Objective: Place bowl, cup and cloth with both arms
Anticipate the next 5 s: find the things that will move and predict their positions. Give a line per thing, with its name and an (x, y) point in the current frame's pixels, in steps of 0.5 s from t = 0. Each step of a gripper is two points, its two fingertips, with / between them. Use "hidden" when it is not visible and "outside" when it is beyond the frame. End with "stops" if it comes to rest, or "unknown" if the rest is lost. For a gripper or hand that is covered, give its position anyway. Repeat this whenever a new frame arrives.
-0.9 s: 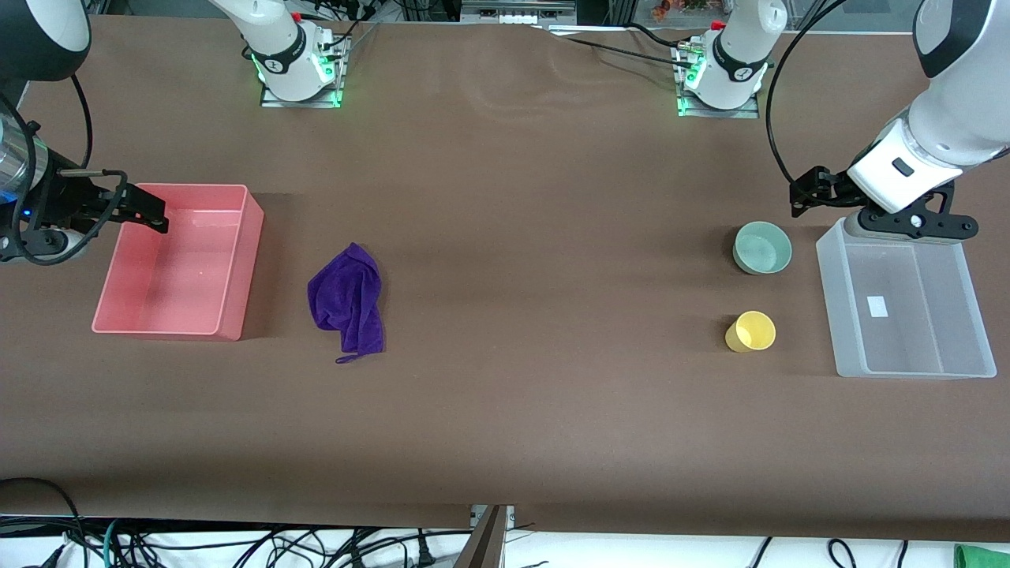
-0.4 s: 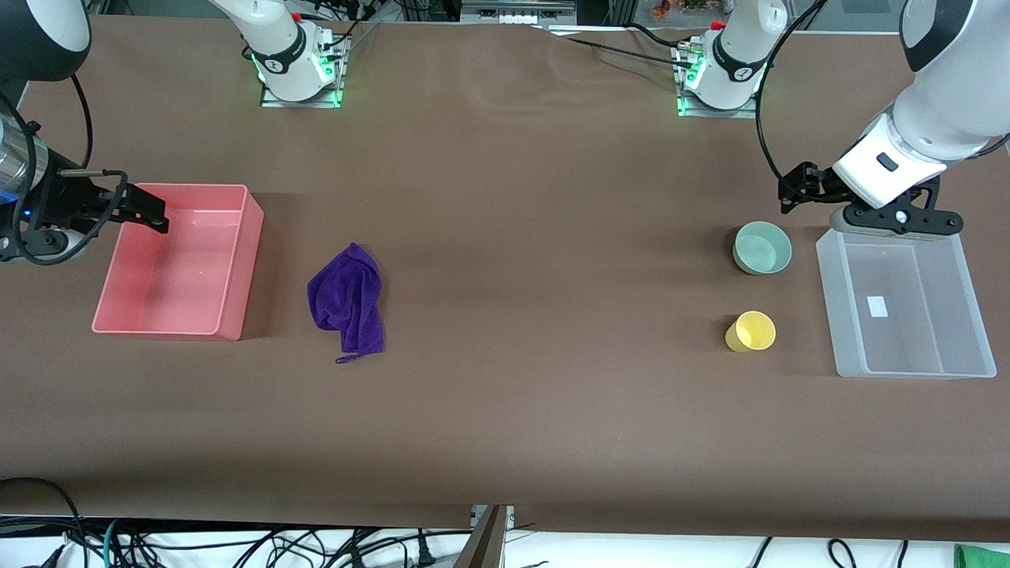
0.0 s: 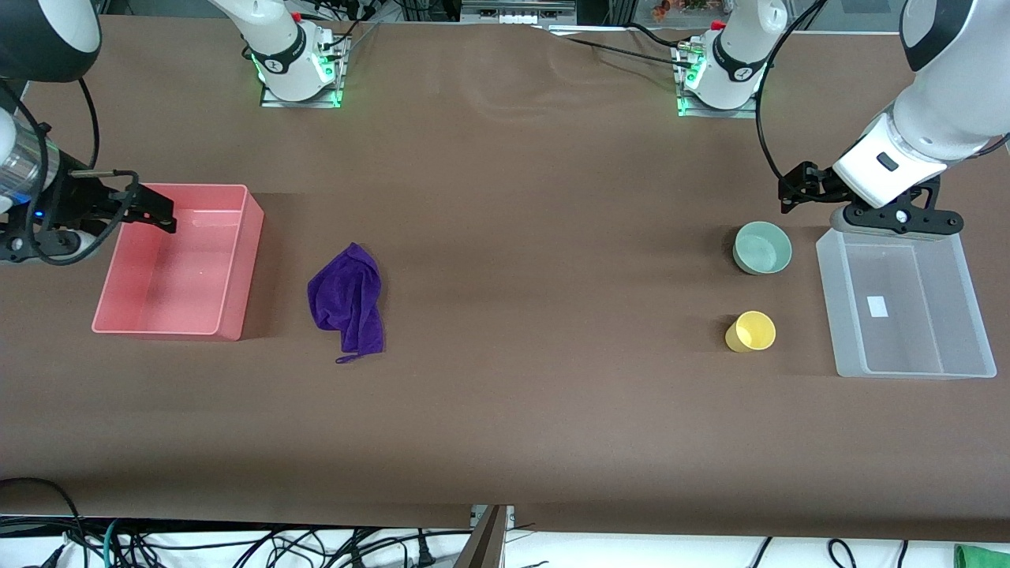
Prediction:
purple cloth: (349, 300) (349, 300) (349, 300) (349, 300) (349, 300) (343, 298) (290, 277) (255, 265) (222, 252) (196, 244) (199, 249)
green bowl: (762, 248) (762, 248) (762, 248) (762, 248) (762, 248) (763, 248) (767, 251) (806, 264) (847, 277) (879, 287) (880, 288)
robot's left gripper: (785, 208)/(846, 214) (788, 208)/(848, 214) (778, 211)/(833, 222) (783, 243)/(823, 272) (765, 251)/(793, 284) (765, 263)/(777, 284) (778, 276)/(778, 277) (852, 276)/(852, 277) (903, 303)/(904, 304) (901, 307)/(910, 321) (887, 290)/(925, 327)
robot's right gripper: (108, 231)/(171, 227) (156, 254)/(214, 248) (246, 300)/(295, 292) (311, 323)/(354, 316) (334, 314)/(361, 310) (347, 312)/(351, 311) (282, 287)/(286, 286) (155, 261)/(160, 261) (175, 257)/(180, 256) (176, 256)/(192, 254) (157, 274)/(206, 267)

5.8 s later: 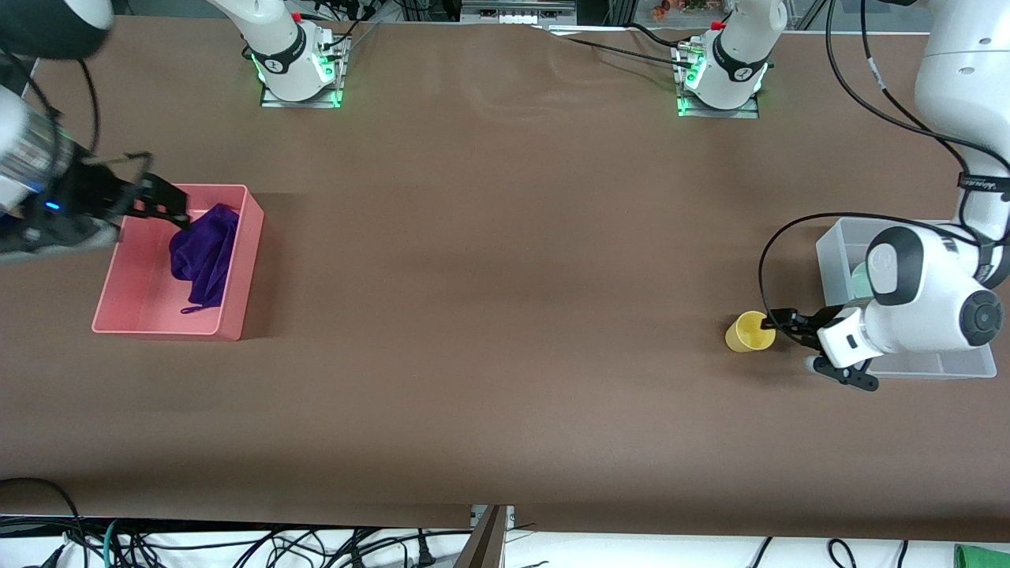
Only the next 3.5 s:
yellow cup: (751, 331) (752, 332) (757, 338) (872, 297) (894, 275) (877, 276) stops
robot's left gripper: (764, 324)/(801, 338) (754, 343)/(772, 348) (765, 342)/(766, 343) (884, 308)/(886, 309) (902, 278)/(907, 281) (899, 274)/(934, 300) (859, 274)/(912, 303) (830, 247)/(893, 267)
robot's right gripper: (126, 236)/(189, 226) (106, 215)/(172, 207) (118, 211)/(183, 207) stops

